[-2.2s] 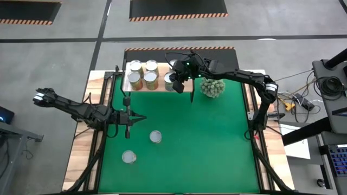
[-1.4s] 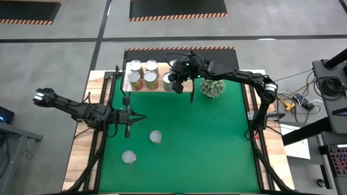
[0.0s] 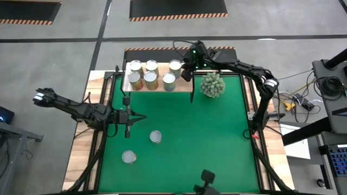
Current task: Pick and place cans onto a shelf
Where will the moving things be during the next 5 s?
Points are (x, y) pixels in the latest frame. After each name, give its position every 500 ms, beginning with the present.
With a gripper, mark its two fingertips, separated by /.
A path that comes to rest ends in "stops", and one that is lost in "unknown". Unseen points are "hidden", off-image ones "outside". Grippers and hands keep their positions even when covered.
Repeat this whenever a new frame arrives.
tall green-label can: (175, 69) (172, 70) (170, 71) (169, 71) stops
robot's right gripper: (181, 66)/(181, 66) (177, 65)/(177, 65) (176, 67)/(176, 67) (175, 67)/(175, 67) (178, 81)/(178, 81) (174, 85)/(174, 85) (172, 88)/(172, 88) (170, 83)/(170, 83) (172, 82)/(172, 82) (175, 54)/(175, 54) (172, 56)/(172, 56)

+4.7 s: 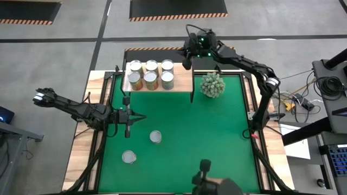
robot's left gripper: (146, 117)/(146, 117) (146, 117)/(146, 117) (146, 117)/(146, 117) (146, 117)/(146, 117) (146, 117)/(146, 117) (146, 117)/(146, 117) (146, 116)/(146, 116) (146, 116)/(146, 116) (146, 116)/(146, 116) (147, 117)/(147, 117) (153, 126)/(153, 126)
robot's right gripper: (176, 51)/(176, 51) (171, 58)/(171, 58) (170, 60)/(170, 60) (171, 61)/(171, 61) (171, 62)/(171, 62) (171, 57)/(171, 57) (166, 63)/(166, 63) (169, 67)/(169, 67) (169, 67)/(169, 67) (167, 87)/(167, 87) (169, 97)/(169, 97)

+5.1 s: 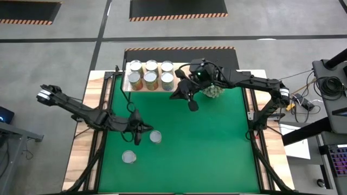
short silver can: (156, 137) (156, 137) (156, 137) (156, 137) (156, 137) (157, 136) (158, 136) (162, 135) (166, 133) (169, 132) (183, 106)
robot's left gripper: (153, 128)/(153, 128) (154, 138)/(154, 138) (155, 142)/(155, 142) (155, 150)/(155, 150) (149, 151)/(149, 151) (149, 141)/(149, 141) (153, 138)/(153, 138) (153, 138)/(153, 138) (154, 137)/(154, 137) (156, 136)/(156, 136) (163, 136)/(163, 136)
robot's right gripper: (170, 98)/(170, 98) (174, 118)/(174, 118) (181, 132)/(181, 132) (194, 148)/(194, 148) (180, 147)/(180, 147) (176, 141)/(176, 139) (170, 139)/(169, 128) (161, 143)/(159, 132) (160, 141)/(158, 133) (172, 136)/(170, 127) (184, 112)/(185, 103)

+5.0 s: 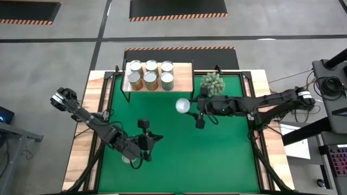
short silver can: (183, 106) (187, 80) (187, 73) (185, 74) stops
robot's right gripper: (184, 112)/(185, 103) (187, 85)/(191, 77) (186, 77)/(190, 70) (183, 76)/(187, 69) (182, 79)/(187, 71) (184, 79)/(189, 71) (185, 74)/(187, 68) (181, 70)/(182, 70) (183, 68)/(183, 68) (183, 67)/(183, 67) (183, 74)/(183, 74)

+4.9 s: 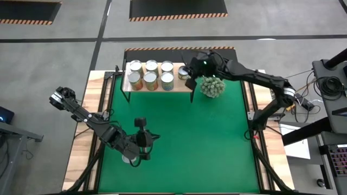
short silver can: (129, 157) (129, 157) (129, 157) (129, 157) (134, 153) (142, 146) (142, 146) (143, 144) (143, 144) (143, 144) (145, 144)
robot's left gripper: (160, 136)/(160, 136) (139, 164)/(139, 164) (119, 173)/(119, 173) (119, 168)/(119, 168) (131, 160)/(131, 160) (141, 154)/(141, 154) (140, 155)/(140, 155) (140, 151)/(140, 151) stops
robot's right gripper: (183, 68)/(183, 68) (179, 98)/(179, 98) (176, 113)/(176, 113) (177, 117)/(177, 117) (178, 119)/(178, 119) (177, 128)/(177, 128) (167, 141)/(164, 132) (157, 146)/(154, 135) (150, 147)/(147, 136) (144, 149)/(142, 138) (144, 149)/(142, 140)

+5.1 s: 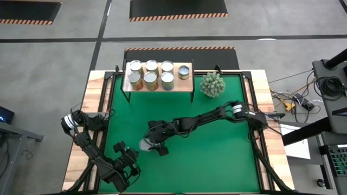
short silver can: (146, 145) (172, 111) (187, 85) (184, 83) stops
robot's left gripper: (138, 152)/(138, 152) (139, 152)/(139, 152) (139, 152)/(139, 152) (140, 151)/(140, 151) (140, 151)/(140, 151) (140, 151)/(140, 151) (140, 151)/(140, 151) (140, 151)/(140, 151) (140, 151)/(140, 151) (148, 159)/(148, 159) (155, 166)/(155, 166)
robot's right gripper: (147, 149)/(144, 139) (170, 129)/(168, 118) (186, 87)/(189, 79) (182, 85)/(185, 78) (181, 86)/(186, 77) (183, 84)/(188, 76) (186, 81)/(189, 74) (182, 78)/(182, 78) (183, 79)/(183, 79) (184, 98)/(184, 98) (196, 115)/(196, 115)

